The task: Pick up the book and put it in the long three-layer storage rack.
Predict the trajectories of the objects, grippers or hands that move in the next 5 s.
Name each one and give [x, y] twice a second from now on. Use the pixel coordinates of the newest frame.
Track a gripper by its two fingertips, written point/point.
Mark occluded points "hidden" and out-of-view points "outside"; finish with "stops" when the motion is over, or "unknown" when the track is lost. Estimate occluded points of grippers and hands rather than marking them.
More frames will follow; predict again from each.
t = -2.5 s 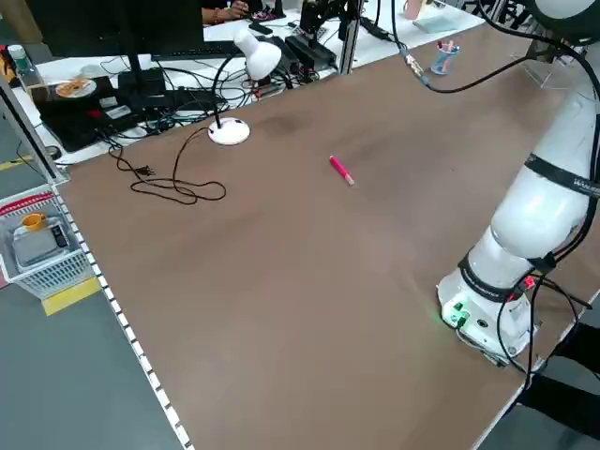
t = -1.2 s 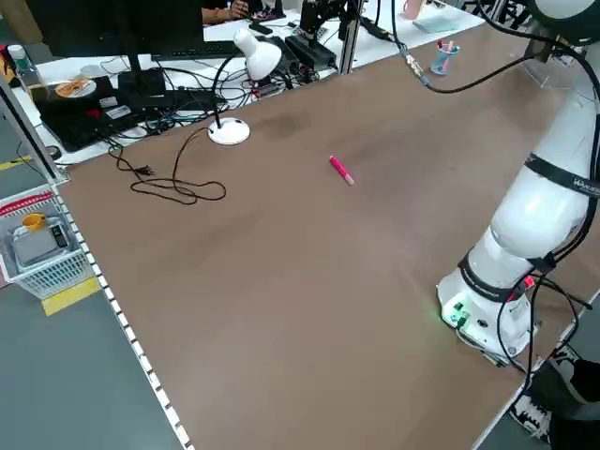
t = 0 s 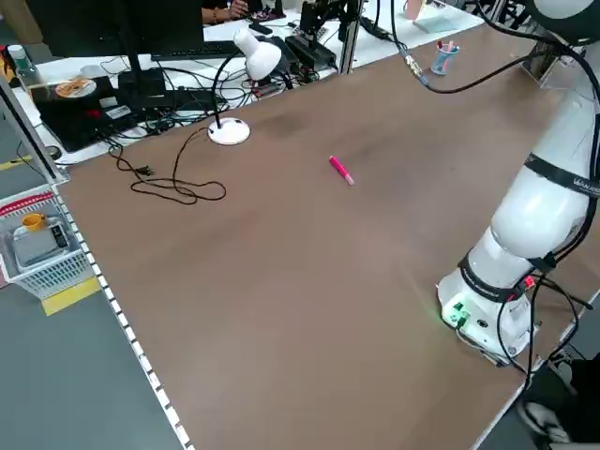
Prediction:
black robot gripper: [312, 47]/[342, 39] [312, 44]/[342, 37] [312, 41]/[341, 35] [311, 31]/[341, 23] [311, 25]/[342, 18] [311, 19]/[342, 12] [312, 18]/[343, 12] [312, 17]/[343, 11] [312, 17]/[343, 10] stops

